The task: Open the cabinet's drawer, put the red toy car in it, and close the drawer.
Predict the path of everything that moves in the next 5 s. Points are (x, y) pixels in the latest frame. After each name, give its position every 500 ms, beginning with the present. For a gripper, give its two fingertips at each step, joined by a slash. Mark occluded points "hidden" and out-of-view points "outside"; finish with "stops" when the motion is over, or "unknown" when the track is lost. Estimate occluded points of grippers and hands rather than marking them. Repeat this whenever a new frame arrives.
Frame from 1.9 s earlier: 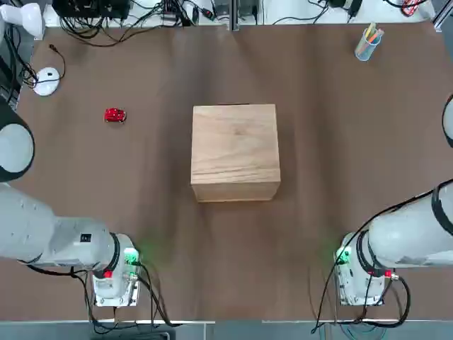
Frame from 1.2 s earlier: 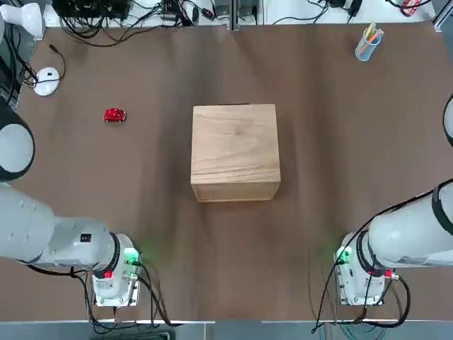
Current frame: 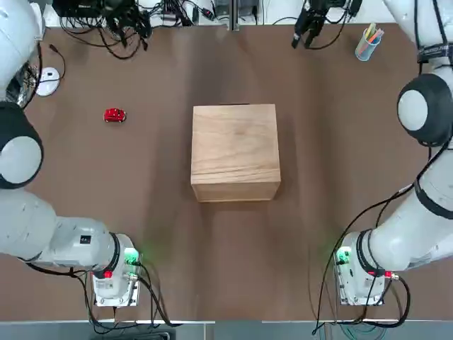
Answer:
left gripper: (125, 47)/(146, 50) (159, 73)/(168, 75) (172, 83)/(179, 82) (184, 92)/(190, 90) (197, 102)/(201, 97) (199, 105)/(202, 100) stops
right gripper: (294, 47)/(306, 48) (270, 69)/(280, 72) (260, 76)/(270, 79) (251, 82)/(260, 86) (241, 89)/(250, 93) (243, 94)/(251, 98) (243, 99)/(251, 103) (243, 102)/(249, 105) stops

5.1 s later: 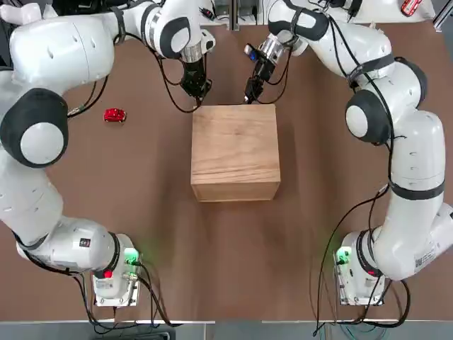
wooden drawer with black handle: (234, 144) (234, 144) (234, 140) (234, 135) (234, 130) (234, 125) (234, 121) (234, 117) stops
left gripper: (198, 106)/(202, 101) (198, 106)/(202, 101) (198, 106)/(202, 101) (198, 106)/(202, 101) (198, 106)/(202, 101) (198, 106)/(202, 101) (198, 106)/(202, 100) (198, 106)/(202, 100) (195, 101)/(199, 95) (188, 88)/(192, 82) (173, 71)/(178, 64)
right gripper: (245, 103)/(248, 106) (244, 103)/(247, 106) (243, 99)/(246, 101) (243, 95)/(246, 97) (243, 89)/(246, 91) (243, 84)/(246, 86) (245, 77)/(248, 80) (246, 71)/(250, 74) (247, 64)/(251, 69) (247, 59)/(254, 65) (248, 51)/(257, 58)

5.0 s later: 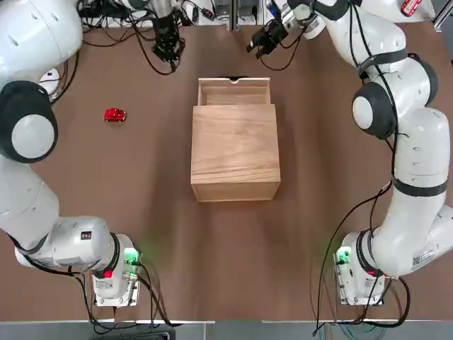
red toy car: (115, 115) (115, 115) (115, 115) (115, 115) (115, 115) (115, 115) (114, 115) (114, 115) (115, 101) (150, 85) (185, 68)
left gripper: (173, 71)/(178, 64) (140, 66)/(149, 62) (111, 84)/(128, 68) (107, 101)/(118, 81) (107, 111)/(115, 91) (108, 119)/(116, 100) (111, 123)/(117, 106) (113, 121)/(116, 110) (113, 108)/(117, 96) (149, 90)/(152, 79) (184, 73)/(187, 63)
right gripper: (248, 51)/(257, 58) (273, 32)/(283, 35) (299, 20)/(311, 21) (338, 11)/(351, 17) outside outside outside outside outside outside outside

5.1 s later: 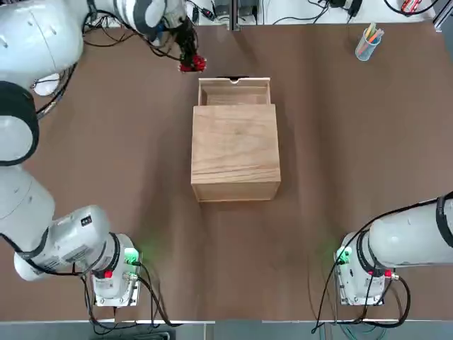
red toy car: (193, 64) (214, 75) (226, 86) (227, 90) (228, 95) (229, 101) stops
left gripper: (191, 69)/(194, 59) (214, 79)/(215, 69) (226, 91)/(227, 81) (226, 94)/(227, 84) (228, 100)/(228, 90) (229, 106)/(229, 96) (231, 107)/(230, 95) (231, 104)/(230, 89) (219, 92)/(220, 77) (193, 78)/(201, 61) (161, 59)/(179, 44)
right gripper: outside outside outside outside outside outside outside outside outside (354, 12)/(377, 13) (323, 27)/(344, 31)

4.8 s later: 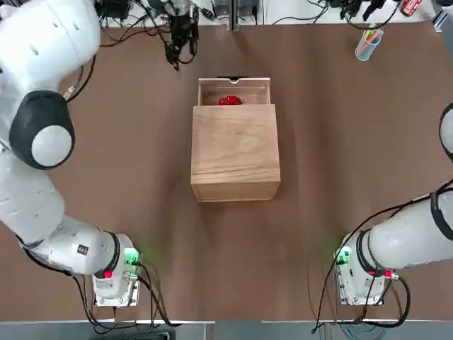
wooden drawer with black handle: (234, 115) (234, 115) (234, 115) (234, 115) (234, 115) (234, 115) (234, 115) (235, 117) (235, 119) (235, 121) (235, 125)
left gripper: (177, 70)/(193, 56) (137, 42)/(156, 27) outside outside outside outside outside outside outside outside outside
right gripper: (342, 18)/(365, 20) (295, 40)/(313, 47) (269, 55)/(275, 58) (262, 64)/(265, 67) (258, 70)/(260, 72) (256, 74)/(258, 75) (256, 77)/(258, 78) (256, 79)/(258, 80) (256, 81)/(258, 82) (256, 82)/(258, 84) (256, 86)/(259, 88)

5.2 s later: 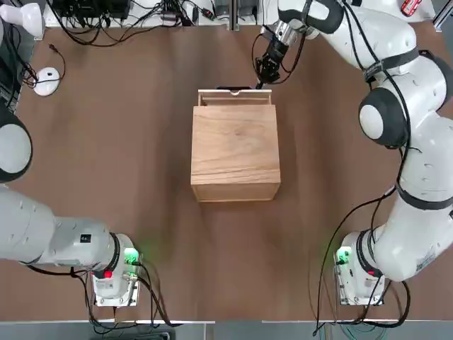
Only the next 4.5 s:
wooden drawer with black handle: (235, 127) (235, 136) (235, 142) stops
right gripper: (256, 88)/(259, 89) (257, 97)/(260, 98) (259, 103)/(262, 104) (260, 104)/(262, 106) (260, 104)/(264, 105) (263, 90)/(271, 94) (277, 57)/(289, 63) outside outside outside

